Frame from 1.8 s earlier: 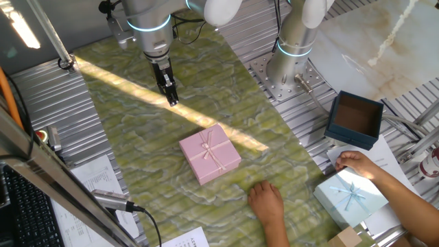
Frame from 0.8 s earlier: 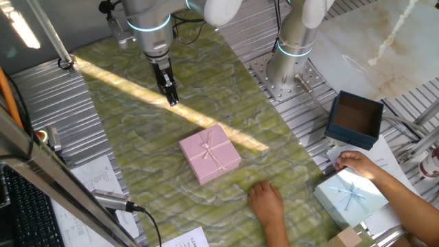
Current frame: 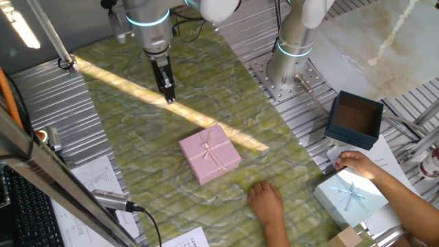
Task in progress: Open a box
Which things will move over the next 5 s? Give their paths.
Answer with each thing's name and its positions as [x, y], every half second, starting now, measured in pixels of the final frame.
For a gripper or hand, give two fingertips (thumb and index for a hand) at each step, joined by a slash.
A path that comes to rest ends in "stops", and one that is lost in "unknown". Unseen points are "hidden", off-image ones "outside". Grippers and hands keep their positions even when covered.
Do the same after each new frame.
human hand on the left: [272, 185]/[265, 181] [261, 184]/[248, 177] [252, 179]/[238, 175] [246, 175]/[228, 173] [244, 174]/[226, 172] [245, 174]/[226, 172] [246, 174]/[226, 171] [246, 174]/[225, 170] [246, 173]/[225, 169] stops
gripper: [169, 101]/[162, 85] [167, 97]/[165, 93] [166, 95]/[166, 95] [167, 99]/[167, 99] [168, 102]/[168, 102] [168, 102]/[168, 102] [177, 118]/[177, 118] [178, 119]/[178, 119] [178, 119]/[178, 119] [190, 131]/[188, 130] [202, 141]/[193, 134]

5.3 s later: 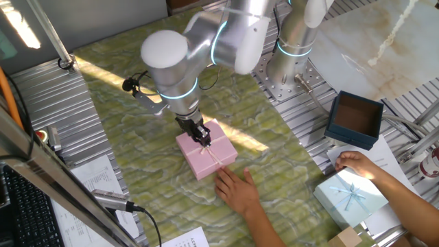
pink lid with ribbon bow: [206, 147] [206, 146] [206, 146] [199, 139] [195, 130] [189, 114] [180, 106] [173, 103] stops
pink box base: [207, 152] [206, 151] [206, 151] [199, 146] stops
human hand on the left: [246, 169]/[223, 167] [246, 167]/[222, 166] [246, 165]/[222, 165] [245, 163]/[221, 161] [259, 167]/[237, 164] [307, 184]/[294, 178] [315, 189]/[309, 185] [321, 191]/[315, 185] stops
gripper: [205, 145]/[192, 135] [212, 149]/[199, 139] [209, 146]/[201, 139] [198, 133]/[198, 132] [196, 118]/[195, 117] [187, 104]/[187, 103] [177, 97]/[176, 96] [170, 94]/[169, 93] stops

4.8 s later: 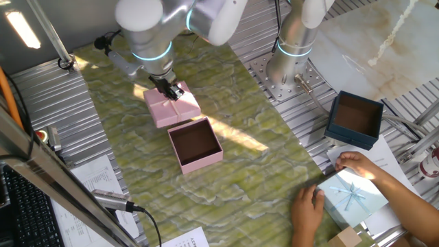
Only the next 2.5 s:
pink lid with ribbon bow: [171, 104] [171, 102] [169, 106] [166, 110] stops
gripper: [170, 96]/[169, 96] [167, 92]/[166, 92] [163, 93]/[162, 92] [160, 98]/[160, 97] [161, 97]/[158, 94] [163, 97]/[159, 93]

